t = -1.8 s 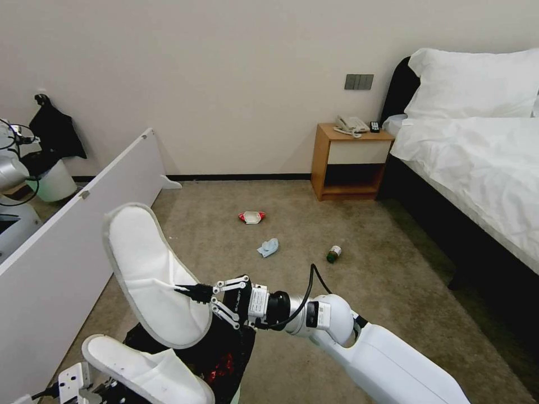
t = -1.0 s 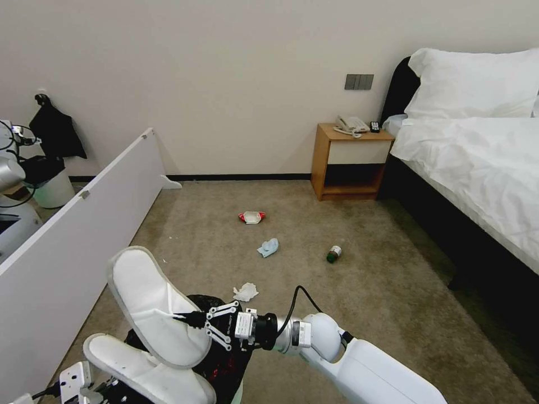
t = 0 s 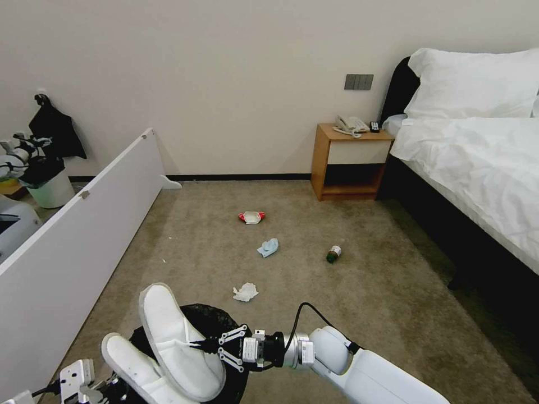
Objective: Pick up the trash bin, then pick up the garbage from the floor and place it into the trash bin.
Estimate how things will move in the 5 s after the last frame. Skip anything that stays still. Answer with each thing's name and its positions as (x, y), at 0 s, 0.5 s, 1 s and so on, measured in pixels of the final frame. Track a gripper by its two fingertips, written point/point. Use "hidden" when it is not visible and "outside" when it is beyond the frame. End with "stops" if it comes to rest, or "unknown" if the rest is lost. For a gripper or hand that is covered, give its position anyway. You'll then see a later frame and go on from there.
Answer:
white trash bin with black liner: (182, 368) (182, 367) (181, 364) (179, 360) (178, 358) (179, 357) (179, 358) (177, 353) (159, 348) (144, 347) (136, 347)
white slipper: (179, 344) (179, 344) (186, 339) (195, 333) (202, 340) (202, 341) (203, 341) (201, 336) (184, 331) (168, 329) (162, 330)
white slipper: (157, 379) (157, 378) (160, 373) (163, 368) (170, 372) (171, 373) (172, 373) (170, 367) (152, 360) (138, 358) (131, 360)
robot's left gripper: (131, 366)/(132, 365) (131, 366)/(132, 365) (132, 365)/(133, 364) (127, 366)/(129, 366) (130, 366)/(131, 366) (131, 366)/(132, 366) (130, 373)/(131, 372) (132, 361)/(133, 361) (109, 353)/(110, 353) (91, 357)/(92, 356) (85, 358)/(86, 357)
robot's right gripper: (195, 347)/(195, 347) (196, 345)/(195, 347) (205, 319)/(199, 350) (220, 296)/(206, 349) (237, 280)/(219, 331) (248, 269)/(227, 318) (316, 242)/(288, 276) (387, 271)/(349, 287) (383, 333)/(344, 344) (368, 353)/(331, 365) (355, 358)/(318, 373)

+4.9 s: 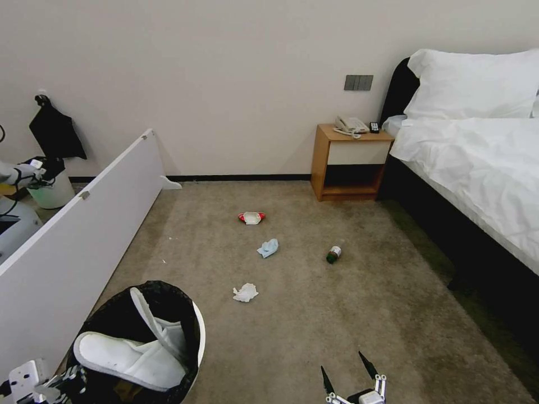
crumpled white tissue: (245, 293) (245, 293) (245, 293) (245, 293) (245, 294) (244, 298) (244, 301) (244, 302) (244, 304) (243, 315) (242, 329)
clear plastic bottle with green end: (335, 252) (335, 252) (335, 252) (335, 252) (335, 252) (336, 256) (337, 258) (337, 258) (337, 260) (340, 267) (343, 277)
robot's right gripper: (361, 357)/(323, 371) (349, 355)/(313, 370) stops

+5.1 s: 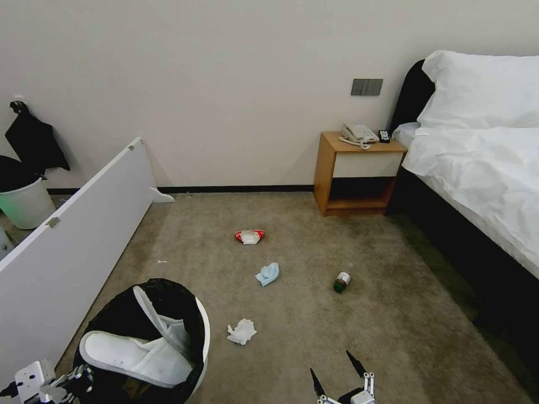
crumpled white tissue: (242, 332) (248, 346) (265, 361) (284, 374) (285, 378) (286, 382) stops
clear plastic bottle with green end: (344, 279) (353, 288) (370, 298) (390, 307) (392, 309) stops
robot's right gripper: (348, 356)/(313, 373) (348, 356)/(313, 374) (349, 356)/(313, 374) (348, 356)/(312, 374) (347, 356)/(312, 375) (347, 356)/(312, 374) (339, 351)/(307, 369) (318, 353)/(289, 371) (311, 365)/(284, 383) (300, 372)/(272, 389) (302, 376)/(275, 392)

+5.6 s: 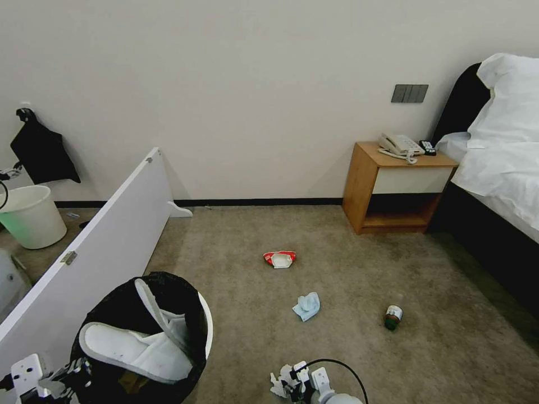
white trash bin with black liner: (141, 340) (142, 339) (143, 340) (149, 341) (155, 341) (158, 341) (156, 339) (154, 336) (155, 337) stops
white slipper: (166, 322) (167, 322) (168, 322) (174, 323) (179, 324) (182, 324) stops
white slipper: (136, 352) (137, 351) (138, 351) (144, 353) (150, 354) (153, 353) (151, 349) (149, 346) (151, 347) stops
crumpled white tissue: (286, 383) (288, 381) (289, 369) (284, 321) (257, 270) (227, 247) (194, 266) (161, 284) (170, 319) (190, 359) (196, 364)
robot's left gripper: (90, 350)/(91, 349) (91, 349)/(92, 349) (91, 349)/(92, 348) (101, 348)/(102, 347) (111, 346)/(112, 345) (108, 347)/(109, 346) (104, 341)/(106, 340) (104, 339)/(105, 338) (106, 340)/(107, 339) (109, 343)/(110, 342) (111, 345)/(112, 344)
robot's right gripper: (297, 377)/(283, 384) (292, 382)/(292, 382) (292, 375)/(292, 375) (294, 313)/(294, 314) (282, 251)/(282, 251) (194, 242)/(194, 243) (138, 276)/(138, 276) (160, 285)/(160, 286) (158, 300)/(158, 301) (172, 292)/(154, 315) (183, 285)/(152, 326)

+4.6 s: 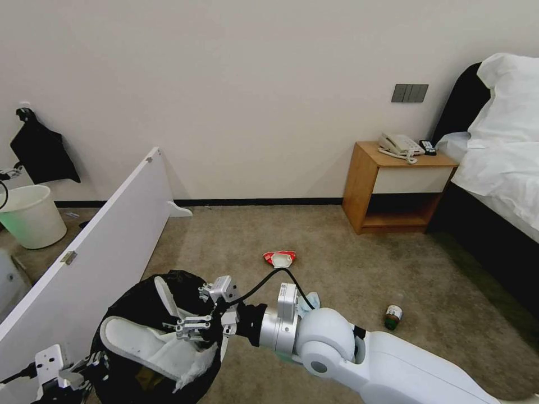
clear plastic bottle with green end: (394, 312) (394, 312) (394, 312) hidden (394, 312) (394, 313) (396, 317) (402, 330) (411, 347) (419, 363) (426, 377)
robot's right gripper: (175, 291)/(154, 319) (185, 282)/(154, 322) (279, 253)/(249, 272) (395, 276)/(358, 285) (420, 331)/(378, 335) (429, 352)/(388, 355) (423, 353)/(383, 359) (422, 350)/(382, 357) (421, 349)/(382, 356) (421, 348)/(382, 356) (433, 351)/(392, 353)

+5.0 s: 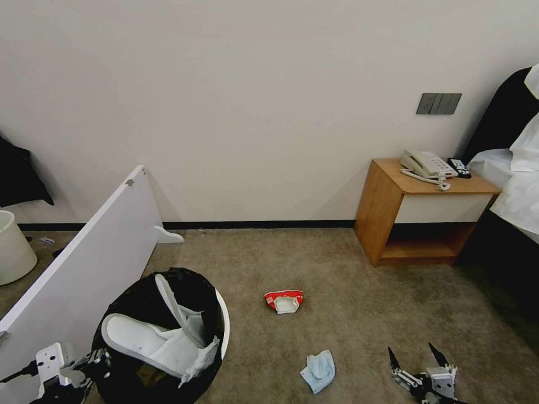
white trash bin with black liner: (160, 337) (159, 337) (157, 338) (156, 339) (157, 338) (157, 338) (157, 338) (157, 339) (158, 341) (157, 345) (157, 348)
white slipper: (184, 318) (183, 319) (181, 320) (180, 320) (180, 320) (180, 320) (180, 320) (181, 321) (181, 324) (179, 328) (179, 330)
white slipper: (156, 348) (155, 348) (153, 349) (151, 350) (152, 349) (152, 349) (152, 349) (153, 350) (154, 353) (152, 358) (153, 360)
crumpled white tissue: (199, 361) (198, 362) (196, 363) (194, 364) (195, 364) (195, 364) (195, 364) (196, 365) (197, 368) (195, 372) (195, 375)
clear plastic bottle with green end: (426, 377) (426, 377) (426, 377) (426, 377) (426, 377) (427, 377) (432, 376) (429, 335) (380, 251) (286, 189) (184, 209)
robot's left gripper: (111, 341)/(112, 340) (109, 341)/(110, 341) (108, 343)/(109, 342) (107, 343)/(108, 342) (108, 342)/(109, 342) (108, 342)/(109, 341) (107, 342)/(108, 341) (110, 343)/(111, 343) (109, 347)/(110, 346) (108, 352)/(109, 352) (107, 356)/(108, 355)
robot's right gripper: (433, 351)/(392, 353) (458, 371)/(417, 367) (463, 384)/(424, 374) (441, 388)/(406, 375) (442, 386)/(408, 372) (441, 388)/(416, 378) (439, 390)/(426, 384) (453, 351)/(439, 349) (393, 247)/(381, 250) (285, 192)/(276, 201) (176, 227)/(165, 239)

